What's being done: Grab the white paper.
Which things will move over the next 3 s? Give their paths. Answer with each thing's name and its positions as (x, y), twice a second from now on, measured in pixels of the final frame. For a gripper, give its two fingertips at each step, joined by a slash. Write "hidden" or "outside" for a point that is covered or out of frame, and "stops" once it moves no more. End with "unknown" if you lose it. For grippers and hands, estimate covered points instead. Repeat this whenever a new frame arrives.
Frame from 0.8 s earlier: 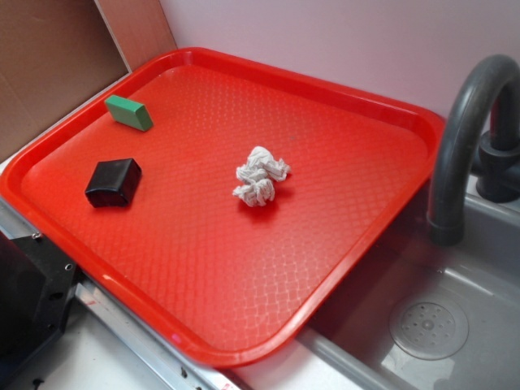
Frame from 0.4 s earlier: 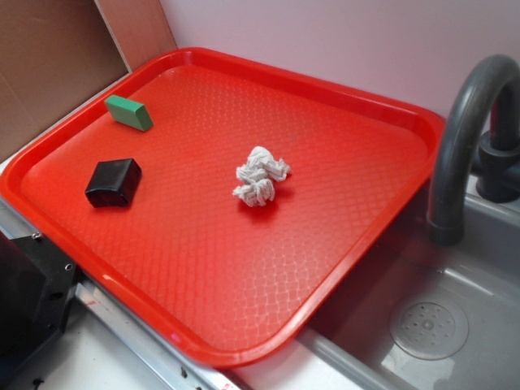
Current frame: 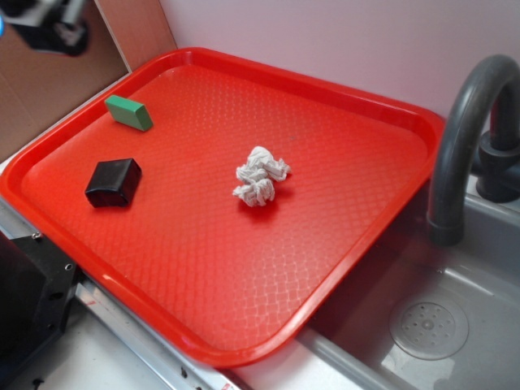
crumpled white paper: (261, 175) (261, 175) (261, 175) (261, 175) (261, 175) (239, 162) (218, 148)
robot's right gripper: outside/(59, 47) (86, 60)/(151, 68) (179, 99)/(233, 108) (215, 144)/(269, 163) (236, 171)/(288, 196) (257, 186)/(302, 210) (252, 184)/(278, 198)

